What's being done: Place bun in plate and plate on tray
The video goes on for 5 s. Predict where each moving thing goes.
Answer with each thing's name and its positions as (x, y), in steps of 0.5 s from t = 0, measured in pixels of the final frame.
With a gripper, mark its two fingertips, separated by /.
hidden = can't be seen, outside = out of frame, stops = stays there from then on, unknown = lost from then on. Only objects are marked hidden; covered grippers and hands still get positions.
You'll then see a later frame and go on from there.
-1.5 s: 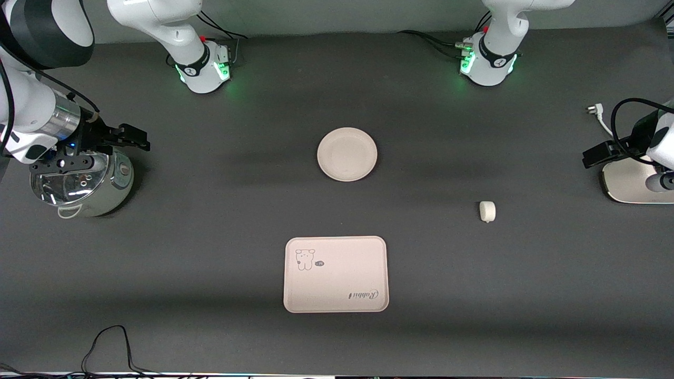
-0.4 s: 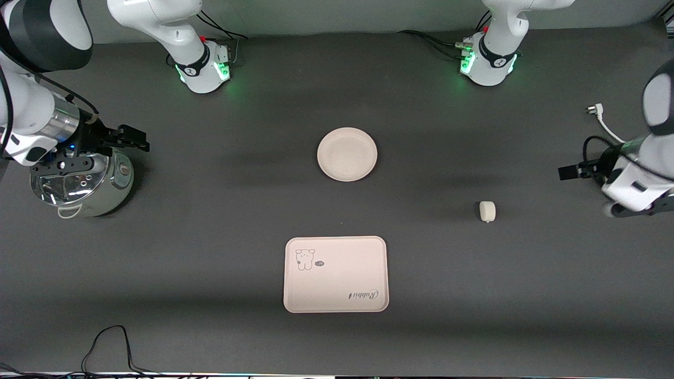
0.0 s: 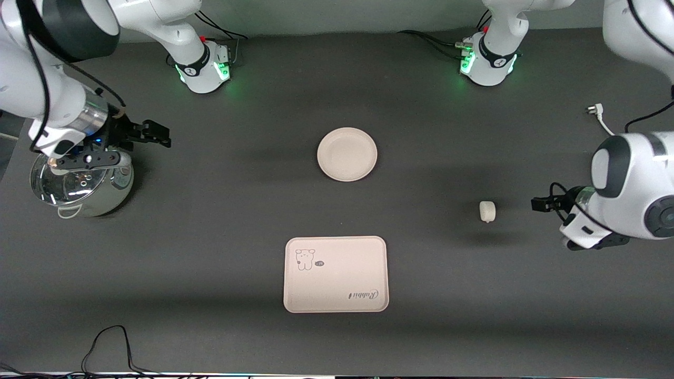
small white bun: (488, 212) (488, 212) (488, 212) (488, 212) (488, 212) (488, 212) (488, 212) (489, 211) (503, 203) (516, 183) (456, 167)
robot's left gripper: (536, 201)/(571, 196) (502, 213)/(533, 205) (490, 221)/(519, 213) (485, 224)/(512, 218) (484, 221)/(510, 217) (483, 222)/(501, 219) (485, 219)/(493, 218) (488, 218)/(493, 217) (501, 213)/(506, 212) (515, 193)/(520, 192) (456, 178)/(462, 177)
robot's right gripper: (135, 147)/(169, 144) (177, 134)/(213, 133) (196, 140)/(230, 138) (204, 139)/(237, 136) (225, 148)/(258, 144) (222, 151)/(254, 147) (230, 151)/(261, 149) (222, 155)/(252, 153) (221, 155)/(252, 152) (234, 160)/(264, 157) (234, 178)/(263, 177)

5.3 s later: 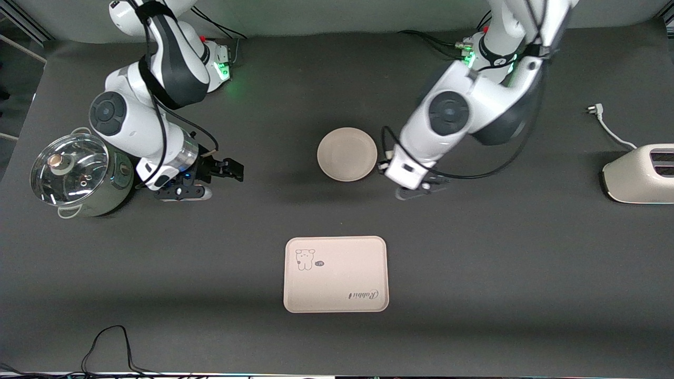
small white bun: (386, 165) hidden hidden hidden hidden (351, 153) stops
robot's left gripper: (394, 173)/(400, 171) (351, 163)/(356, 161) (346, 164)/(351, 163) (343, 158)/(351, 156) (341, 166)/(366, 158) (410, 206)/(440, 195) (510, 205)/(547, 194) (590, 174)/(634, 163) (581, 175)/(621, 167) (573, 178)/(612, 170) (571, 180)/(610, 173)
robot's right gripper: (212, 180)/(242, 178) (207, 178)/(237, 176) (221, 174)/(251, 171) (234, 172)/(263, 169) (238, 171)/(268, 165) (246, 160)/(275, 152) (270, 164)/(298, 158) (284, 161)/(311, 155) (294, 160)/(320, 154) (302, 162)/(326, 157) (310, 163)/(329, 159)

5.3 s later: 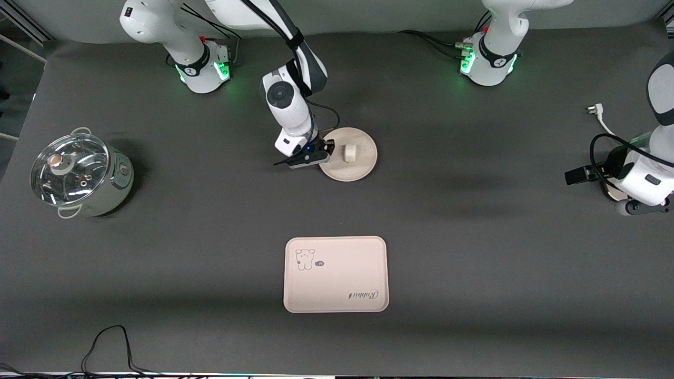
small white bun: (351, 153) (354, 156) (344, 159) (336, 196) (329, 236) (326, 270) (341, 276) (347, 275) stops
round cream plate: (348, 154) (351, 157) (341, 159) (332, 198) (324, 239) (320, 273) (336, 278) stops
robot's left gripper: (569, 181)/(608, 173) (569, 181)/(608, 173) (568, 181)/(607, 174) (567, 181)/(606, 174) (566, 181)/(605, 174) (565, 182)/(603, 175) (565, 182)/(604, 175) (568, 182)/(606, 175) (567, 182)/(605, 176) (522, 183)/(560, 173) (527, 182)/(565, 173)
robot's right gripper: (318, 161)/(326, 160) (323, 162)/(324, 162) (309, 162)/(310, 162) (313, 189)/(314, 189) (285, 252)/(287, 252) (285, 275)/(286, 275) (305, 278)/(308, 278) (289, 281)/(311, 280) (191, 263)/(222, 259) (107, 215)/(143, 212) (113, 204)/(148, 199)

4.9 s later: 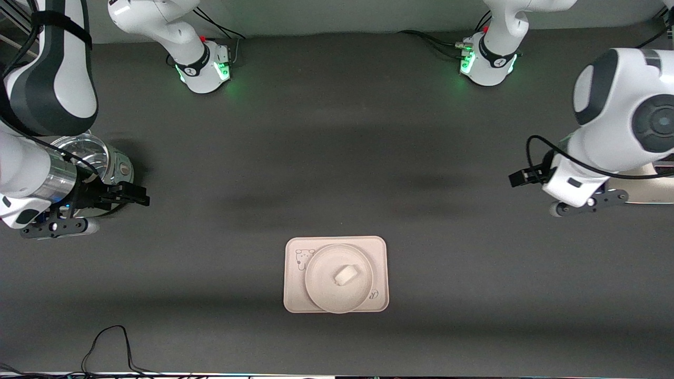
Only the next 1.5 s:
robot's left gripper: (516, 182)/(554, 173) (561, 167)/(601, 158) stops
robot's right gripper: (112, 206)/(147, 202) (123, 185)/(158, 178) (120, 170)/(155, 164) (117, 168)/(153, 162)

